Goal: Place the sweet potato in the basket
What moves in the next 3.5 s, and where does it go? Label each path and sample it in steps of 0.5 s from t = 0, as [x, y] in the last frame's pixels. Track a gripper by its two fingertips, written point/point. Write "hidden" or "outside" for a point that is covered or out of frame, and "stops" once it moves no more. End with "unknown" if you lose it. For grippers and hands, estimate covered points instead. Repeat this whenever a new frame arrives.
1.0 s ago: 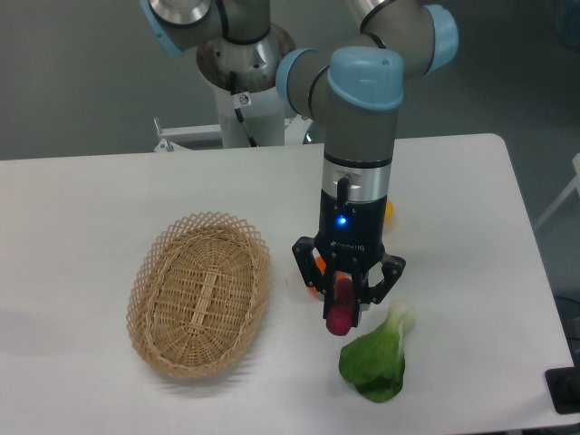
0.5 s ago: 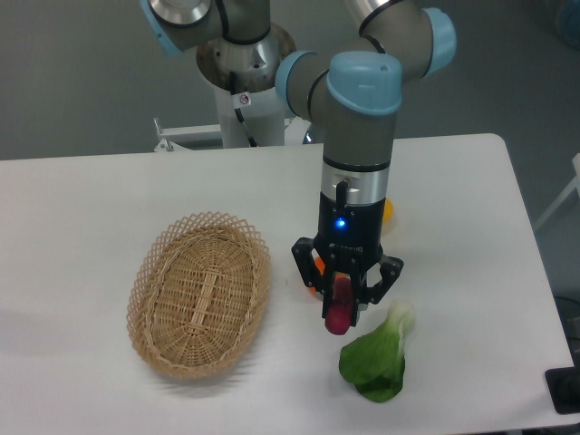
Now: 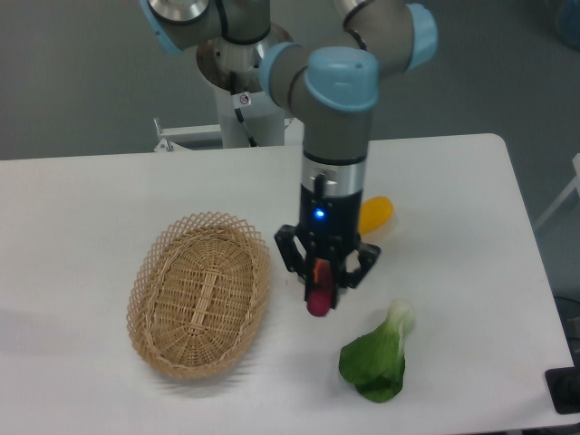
purple sweet potato: [321, 290] [250, 278] [212, 280] [205, 287] [204, 294] stops
gripper: [337, 303]/[312, 297] [262, 283]/[242, 276] [214, 300]/[198, 291] [203, 302]/[187, 292] [210, 307]/[174, 286] [295, 299]/[248, 286] [394, 261]/[340, 249] [435, 214]/[385, 188]

